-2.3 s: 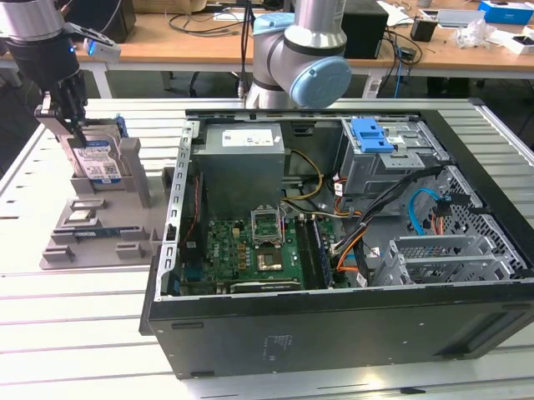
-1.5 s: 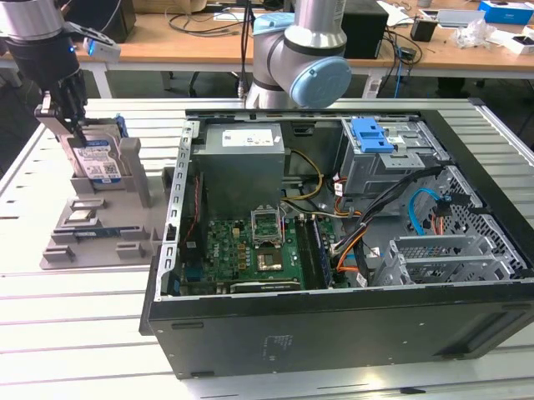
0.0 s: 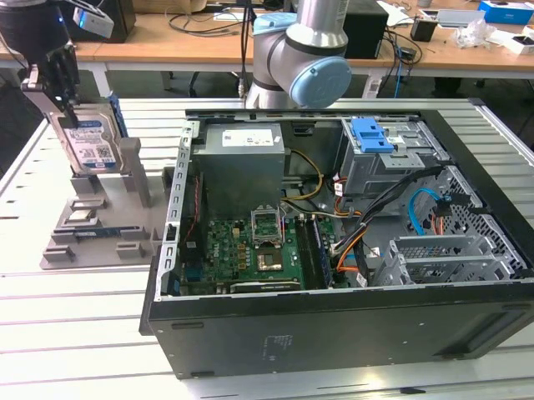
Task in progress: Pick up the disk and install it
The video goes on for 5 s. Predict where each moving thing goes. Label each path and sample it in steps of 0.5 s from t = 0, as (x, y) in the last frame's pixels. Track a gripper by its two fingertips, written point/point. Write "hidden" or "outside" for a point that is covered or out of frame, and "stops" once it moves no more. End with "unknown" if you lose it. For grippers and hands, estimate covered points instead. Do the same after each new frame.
hard disk in blue caddy: (90, 138) (88, 132) (85, 124) (83, 116) (80, 108) (78, 102) (76, 96) (70, 81) (63, 64) (60, 58) (57, 50)
gripper: (76, 118)/(71, 128) (73, 110)/(68, 120) (70, 102)/(65, 112) (66, 94)/(61, 103) (62, 85)/(57, 95) (60, 79)/(54, 88) (57, 72)/(51, 82) (55, 67)/(49, 76) (42, 37)/(35, 46) (39, 29)/(31, 37) (36, 23)/(28, 31)

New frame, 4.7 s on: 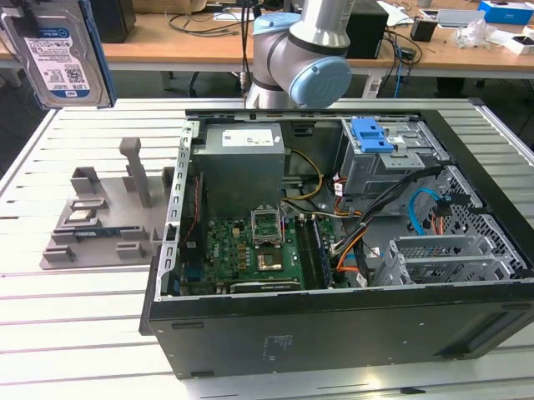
hard disk in blue caddy: (59, 55) (56, 47) (54, 38) (50, 26) (47, 18) (46, 13) (45, 12) (63, 12) (79, 12) (95, 12) (112, 12)
gripper: (38, 27)/(30, 35) (35, 20)/(27, 28) (31, 12)/(23, 20) (27, 0)/(18, 8) outside outside outside outside outside outside outside

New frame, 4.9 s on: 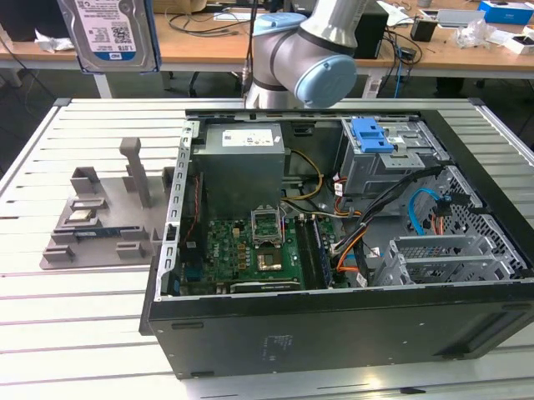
hard disk in blue caddy: (108, 12) (125, 12) (138, 12) (149, 12) (162, 12) (176, 12) (190, 12) (202, 12) (214, 12) (224, 12) (228, 12)

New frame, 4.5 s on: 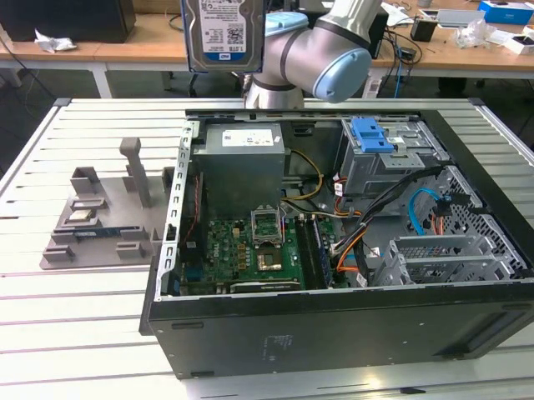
hard disk in blue caddy: (224, 12) (228, 12) (231, 13) (235, 14) (237, 16) (237, 19) (237, 22) (238, 25) (238, 30) (238, 34) (238, 39)
gripper: outside outside outside outside outside outside outside/(222, 1) outside/(222, 4) outside/(221, 7) (221, 3)/(221, 11) (221, 8)/(221, 17)

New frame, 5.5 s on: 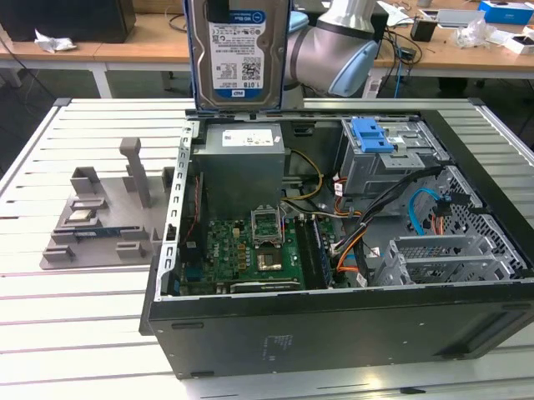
hard disk in blue caddy: (239, 44) (239, 53) (239, 62) (239, 71) (240, 85) (240, 100) (240, 114) (240, 129) (250, 130) (259, 130) (268, 131)
gripper: (221, 13)/(221, 23) (221, 19)/(221, 30) (220, 27)/(220, 38) (220, 39)/(220, 51) (220, 48)/(220, 62) (219, 61)/(219, 77) (219, 73)/(219, 91) (218, 92)/(218, 112) (218, 96)/(218, 118) (220, 96)/(220, 118) (236, 96)/(237, 118)

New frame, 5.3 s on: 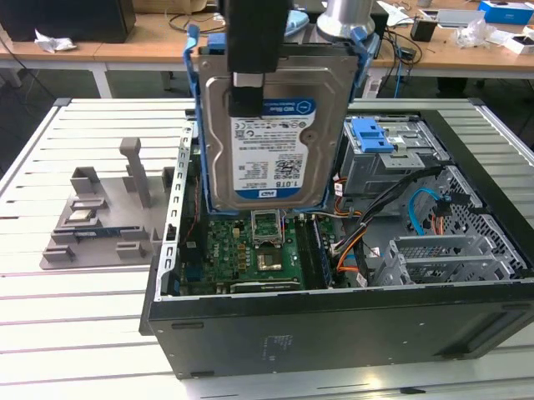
hard disk in blue caddy: (274, 131) (312, 130) (351, 130) (375, 130) (396, 130) (418, 130) (446, 129) (472, 129) (495, 130) (511, 131) (528, 131)
gripper: (247, 96)/(249, 117) (279, 96)/(284, 117) (324, 96)/(332, 117) (350, 96)/(360, 117) (370, 96)/(381, 116) (389, 96)/(401, 116) (423, 96)/(437, 116) (450, 96)/(466, 116) (474, 96)/(491, 116) (497, 96)/(516, 116) (518, 96)/outside

